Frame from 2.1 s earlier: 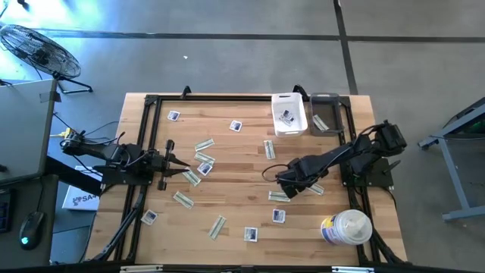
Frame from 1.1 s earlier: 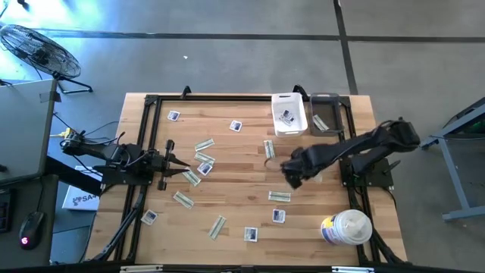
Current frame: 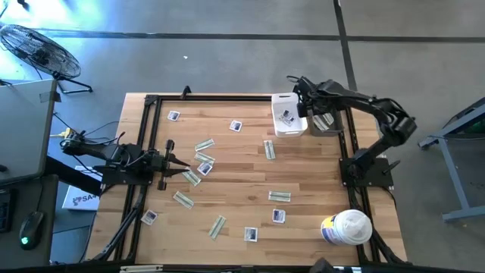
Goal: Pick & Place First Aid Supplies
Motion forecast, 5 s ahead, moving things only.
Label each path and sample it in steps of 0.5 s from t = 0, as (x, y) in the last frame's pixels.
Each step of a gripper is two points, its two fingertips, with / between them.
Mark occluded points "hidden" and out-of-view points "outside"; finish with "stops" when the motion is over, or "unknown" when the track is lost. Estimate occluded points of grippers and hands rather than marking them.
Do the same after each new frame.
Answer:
wrapped adhesive bandage: (280, 196) (280, 196) (280, 196) (280, 196) (280, 196) hidden hidden hidden (293, 124) (291, 121) (290, 126)
robot's right gripper: (321, 111)/(321, 111) (318, 113)/(320, 113) (310, 118)/(315, 116) (275, 178)/(276, 172) (270, 193)/(270, 187) (271, 195)/(271, 189) (271, 191)/(270, 191) (265, 152)/(265, 152) (288, 101)/(288, 101) (287, 107)/(288, 106) (282, 112)/(283, 112)

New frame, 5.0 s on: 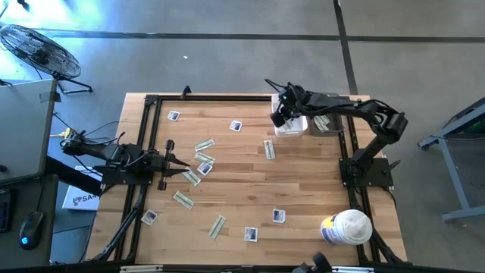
wrapped adhesive bandage: (290, 126) (289, 126) (289, 126) (289, 125) (291, 124) (305, 120) (319, 117) (324, 117) (323, 120) (323, 121) hidden
robot's right gripper: (282, 112)/(283, 112) (285, 115)/(288, 112) (285, 118)/(289, 115) (283, 121)/(286, 118) (284, 119)/(285, 119) (287, 110)/(287, 110) (324, 98)/(324, 98) (323, 113)/(324, 113) (318, 107)/(322, 106) (276, 144)/(278, 142) (259, 147)/(259, 145)

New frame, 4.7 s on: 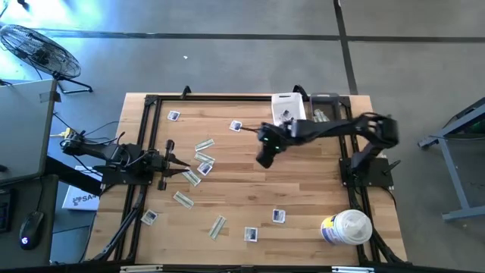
robot's right gripper: (264, 151)/(266, 149) (264, 144)/(263, 141) (268, 145)/(267, 140) (265, 143)/(264, 142) (265, 135)/(265, 135) (317, 89)/(317, 89) (329, 107)/(329, 107) (328, 111)/(330, 106) (299, 136)/(301, 130) (278, 197)/(278, 191) (275, 214)/(275, 207)

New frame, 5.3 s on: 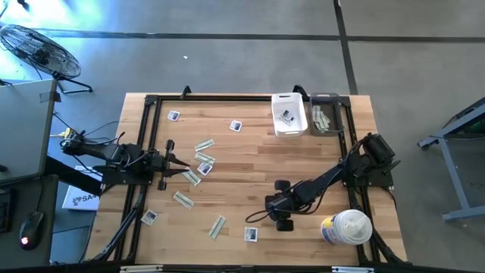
robot's left gripper: (190, 166)/(190, 170) (190, 167)/(190, 170) (190, 166)/(190, 170) (190, 166)/(190, 170) (190, 166)/(190, 170) (190, 166)/(190, 170) (180, 167)/(179, 171) (205, 144)/(206, 148) (234, 127)/(236, 130) (241, 124)/(243, 126) (239, 126)/(245, 131)
robot's right gripper: (275, 211)/(275, 206) (274, 200)/(274, 200) (286, 119)/(286, 119) (288, 108)/(288, 108) (288, 108)/(291, 105) (272, 129)/(273, 125) (263, 148)/(263, 144) (263, 155)/(263, 152) stops

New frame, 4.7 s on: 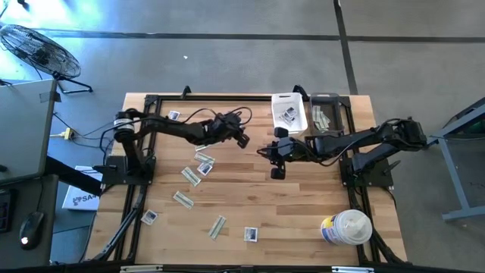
square wipe packet: hidden hidden (239, 126) (251, 121) (264, 116) (276, 113) (289, 110) stops
robot's left gripper: (241, 124)/(245, 127) (237, 126)/(243, 131) (237, 128)/(240, 131) (241, 132)/(241, 132) (262, 125)/(262, 125) (281, 110)/(281, 110) (291, 111)/(291, 111) (289, 116)/(289, 117) (285, 110)/(287, 114) (263, 145)/(265, 149) (231, 159)/(234, 162)
robot's right gripper: (262, 155)/(262, 152) (262, 156)/(262, 152) (262, 156)/(262, 152) (269, 159)/(270, 156) (287, 167)/(288, 163) (293, 175)/(293, 174) (294, 177)/(294, 176) (290, 176)/(290, 176) stops

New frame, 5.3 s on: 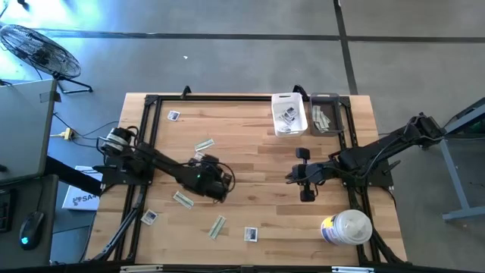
square wipe packet: hidden hidden hidden hidden hidden hidden hidden hidden (210, 166) (218, 163) (239, 151)
robot's left gripper: (216, 163)/(220, 165) (211, 162)/(215, 163) (212, 164)/(217, 166) (211, 165)/(211, 165) (213, 170)/(213, 170) (207, 172)/(207, 172) (203, 173)/(206, 174) (202, 171)/(206, 173) (203, 172)/(204, 172) (208, 169)/(208, 169) (243, 156)/(243, 156)

